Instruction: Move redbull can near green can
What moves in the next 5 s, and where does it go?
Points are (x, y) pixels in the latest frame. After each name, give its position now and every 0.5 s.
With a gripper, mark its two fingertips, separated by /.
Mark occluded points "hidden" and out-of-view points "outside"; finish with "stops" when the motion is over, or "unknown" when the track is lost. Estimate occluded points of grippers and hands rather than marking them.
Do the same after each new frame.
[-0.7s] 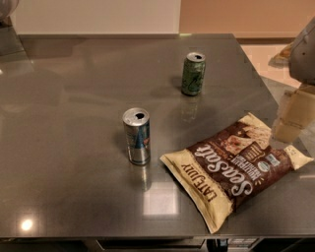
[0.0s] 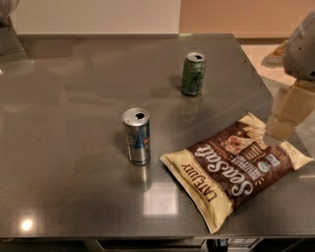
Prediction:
blue and silver Red Bull can: (138, 136) (138, 136) (138, 136) (138, 136) (138, 136) (139, 135) (139, 134) (144, 128) (162, 109) (183, 94) (196, 85)
robot gripper: (270, 141)/(264, 63) (237, 142)/(229, 67) (202, 150)/(194, 76) (171, 160)/(163, 86) (148, 167)/(144, 94) (143, 156)/(142, 99) (137, 144)/(139, 104) (138, 130)/(142, 101) (156, 110)/(162, 85) (177, 92)/(184, 71) (190, 81)/(196, 62)

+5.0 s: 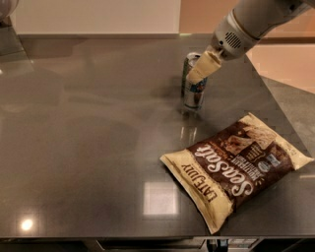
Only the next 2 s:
blue and silver Red Bull can: (196, 85) (201, 82) (205, 82) (208, 83) (209, 83)
robot gripper: (190, 81)/(196, 62) (195, 77)/(202, 60) (200, 77)/(205, 60) (203, 78)/(208, 61) (204, 79)/(209, 62)

